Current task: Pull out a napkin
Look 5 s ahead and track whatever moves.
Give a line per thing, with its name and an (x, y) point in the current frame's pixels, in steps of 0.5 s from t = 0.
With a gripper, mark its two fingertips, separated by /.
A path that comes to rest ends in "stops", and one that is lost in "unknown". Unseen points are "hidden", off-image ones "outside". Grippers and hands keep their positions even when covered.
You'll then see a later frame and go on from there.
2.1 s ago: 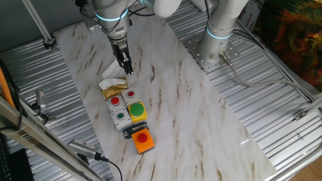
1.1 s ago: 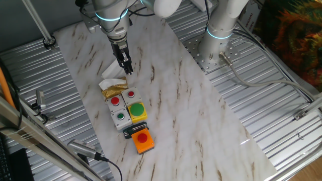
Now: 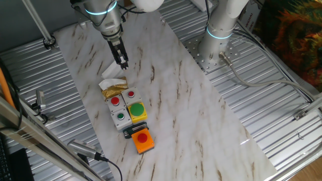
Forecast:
gripper: (126, 70)/(123, 64) (123, 68)/(123, 68) (120, 71)/(120, 71) (115, 76)/(115, 76) (116, 78)/(116, 78) (112, 76)/(112, 76) stops

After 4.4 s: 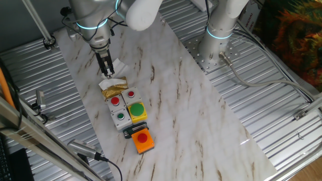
gripper: (110, 78)/(110, 78) (110, 78)/(110, 78) (110, 77)/(110, 77) (110, 77)/(110, 77) (110, 79)/(110, 79) (110, 82)/(109, 81) (110, 85)/(108, 78) (110, 89)/(105, 75) (111, 89)/(106, 75) (110, 88)/(107, 79) (110, 85)/(109, 83)

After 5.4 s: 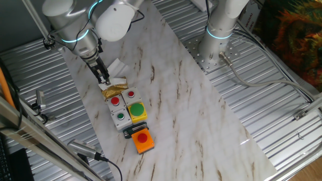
white paper napkin: (112, 83) (113, 82) (113, 79) (116, 73) (117, 70) (119, 64) (120, 58) (121, 54) (121, 51) (120, 47) (117, 48)
gripper: (109, 84)/(109, 84) (110, 81)/(110, 81) (113, 76)/(113, 76) (115, 68)/(115, 68) (115, 64)/(115, 64) (113, 59)/(113, 59) (114, 52)/(114, 52) (115, 50)/(115, 50) (114, 46)/(114, 46) (114, 43)/(114, 43) (111, 44)/(111, 44)

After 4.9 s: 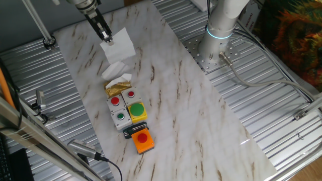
white paper napkin: (118, 47) (114, 49) (113, 53) (114, 57) (113, 61) (112, 64) (112, 66) (112, 68) (113, 69) stops
gripper: (112, 44)/(112, 44) (107, 46)/(107, 46) (106, 48)/(106, 48) (109, 53)/(109, 53) (106, 57)/(106, 57) (105, 62)/(105, 62) (105, 65)/(105, 65) (105, 68)/(105, 68) (106, 68)/(105, 67) (108, 71)/(103, 63) (109, 70)/(103, 58)

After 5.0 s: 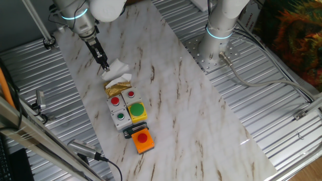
gripper: (108, 70)/(102, 58) (113, 71)/(109, 61) (113, 71)/(108, 61) (113, 71)/(109, 61) (113, 71)/(109, 61) (113, 71)/(109, 61) (123, 70)/(121, 65) (121, 70)/(120, 67) (121, 69)/(121, 68) (122, 70)/(122, 70) (122, 70)/(122, 70)

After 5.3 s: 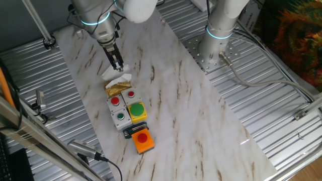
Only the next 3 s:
gripper: (121, 71)/(121, 71) (121, 71)/(121, 71) (122, 77)/(122, 77) stops

